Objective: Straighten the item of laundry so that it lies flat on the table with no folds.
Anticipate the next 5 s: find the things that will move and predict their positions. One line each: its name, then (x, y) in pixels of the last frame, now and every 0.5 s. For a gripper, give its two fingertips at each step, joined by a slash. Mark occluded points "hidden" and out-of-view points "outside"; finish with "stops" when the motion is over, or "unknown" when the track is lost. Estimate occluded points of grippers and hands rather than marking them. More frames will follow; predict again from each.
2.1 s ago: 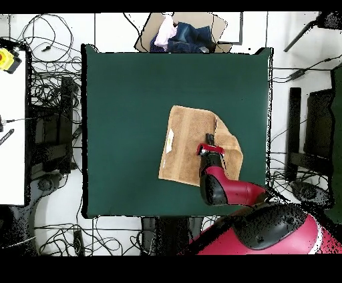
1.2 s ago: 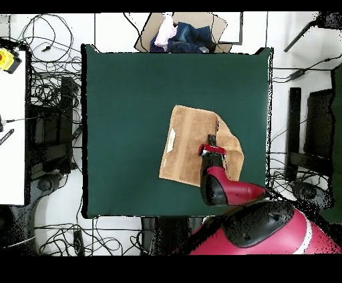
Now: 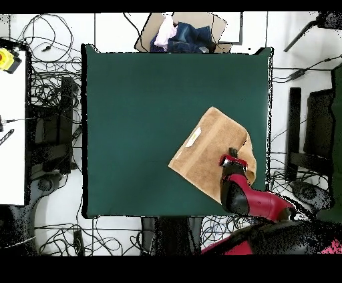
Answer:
tan towel: (215, 158) (220, 162) (221, 163) (222, 163) (222, 163) (222, 163) (222, 163) (222, 163) (222, 163) (223, 163) (225, 164)
gripper: (231, 150)/(231, 150) (236, 157)/(236, 157) (238, 167)/(238, 167) (238, 176)/(238, 176) (240, 184)/(240, 184) (242, 188)/(242, 188) (243, 188)/(243, 188) (244, 188)/(244, 188) (250, 187)/(250, 187) (249, 185)/(249, 185) (249, 184)/(249, 184)

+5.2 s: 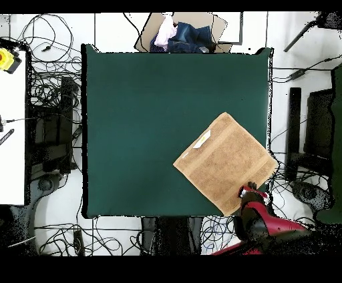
tan towel: (226, 164) (226, 164) (226, 164) (223, 160) (216, 154) stops
gripper: (249, 184)/(249, 184) (249, 184)/(249, 184) (248, 183)/(248, 183) (239, 176)/(239, 176) (224, 169)/(224, 169) (220, 168)/(220, 168) (224, 177)/(224, 177) (223, 180)/(223, 180) stops

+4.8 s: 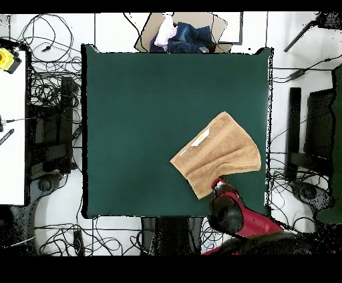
gripper: (222, 180)/(222, 180) (228, 179)/(228, 179) (230, 175)/(230, 175) (222, 168)/(222, 168) (208, 165)/(208, 165) (205, 164)/(205, 164) (205, 164)/(205, 164) (204, 163)/(204, 163) (199, 155)/(199, 155) (199, 146)/(199, 146) (198, 144)/(198, 144)

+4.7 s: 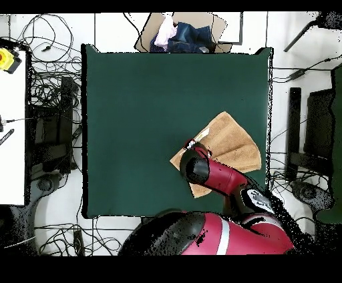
tan towel: (215, 154) (215, 154) (215, 154) (215, 154) (215, 154) (215, 153) (214, 152) (213, 150) (208, 146) (201, 138) (197, 134)
gripper: (199, 144)/(199, 144) (198, 144)/(198, 144) (198, 144)/(198, 144) (198, 143)/(198, 143) (198, 143)/(198, 143) (196, 140)/(196, 140) (196, 140)/(196, 140) (195, 135)/(195, 135) (190, 126)/(190, 126) (179, 112)/(179, 112) (174, 110)/(174, 110)

